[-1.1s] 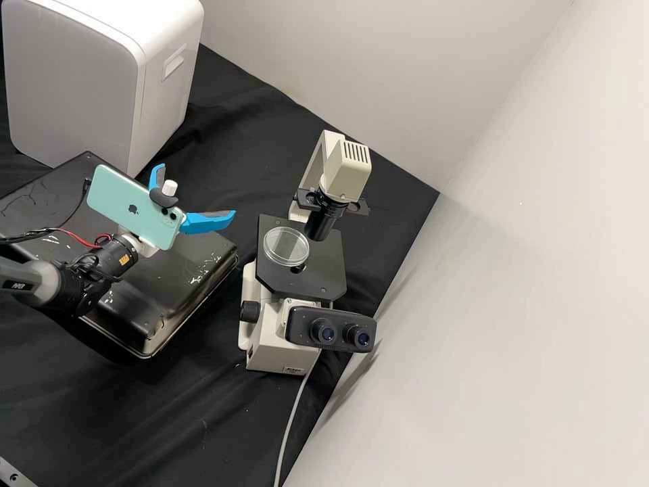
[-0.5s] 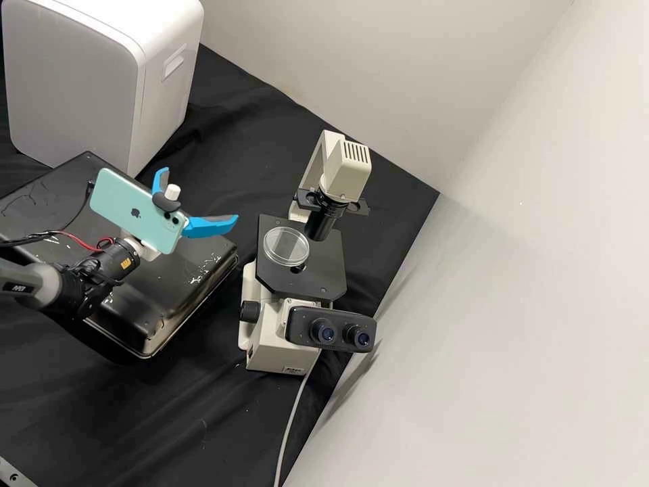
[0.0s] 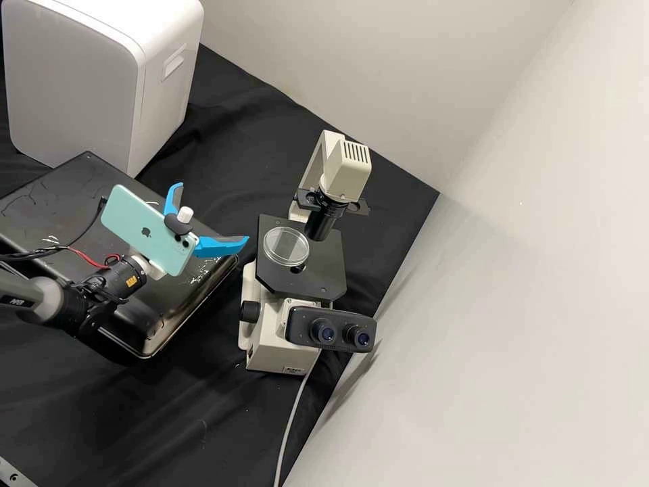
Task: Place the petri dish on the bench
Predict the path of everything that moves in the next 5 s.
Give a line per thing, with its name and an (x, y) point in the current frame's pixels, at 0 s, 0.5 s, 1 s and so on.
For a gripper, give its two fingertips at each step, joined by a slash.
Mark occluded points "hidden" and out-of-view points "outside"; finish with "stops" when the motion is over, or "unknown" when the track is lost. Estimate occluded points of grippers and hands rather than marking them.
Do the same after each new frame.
blue two-finger gripper: (182, 183)/(248, 237) (195, 197)/(258, 250) (217, 206)/(278, 261) (237, 212)/(295, 269) (253, 212)/(309, 268) (266, 211)/(322, 265) (270, 210)/(325, 264) (274, 211)/(324, 262) (280, 214)/(323, 257) stops

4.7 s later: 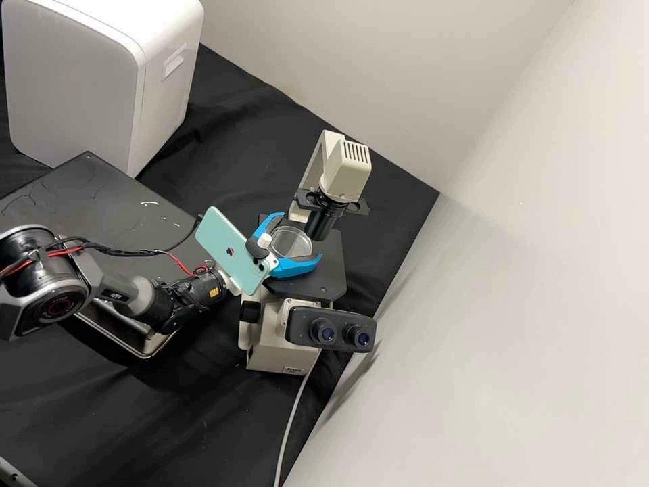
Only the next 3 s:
clear petri dish: (290, 246) (290, 246) (283, 245) (263, 240) (229, 226) (204, 213) (185, 208)
blue two-finger gripper: (284, 214)/(321, 254) (284, 214)/(321, 254) (277, 213)/(315, 254) (256, 209)/(296, 250) (219, 193)/(264, 233) (191, 181)/(240, 217) (170, 177)/(221, 210)

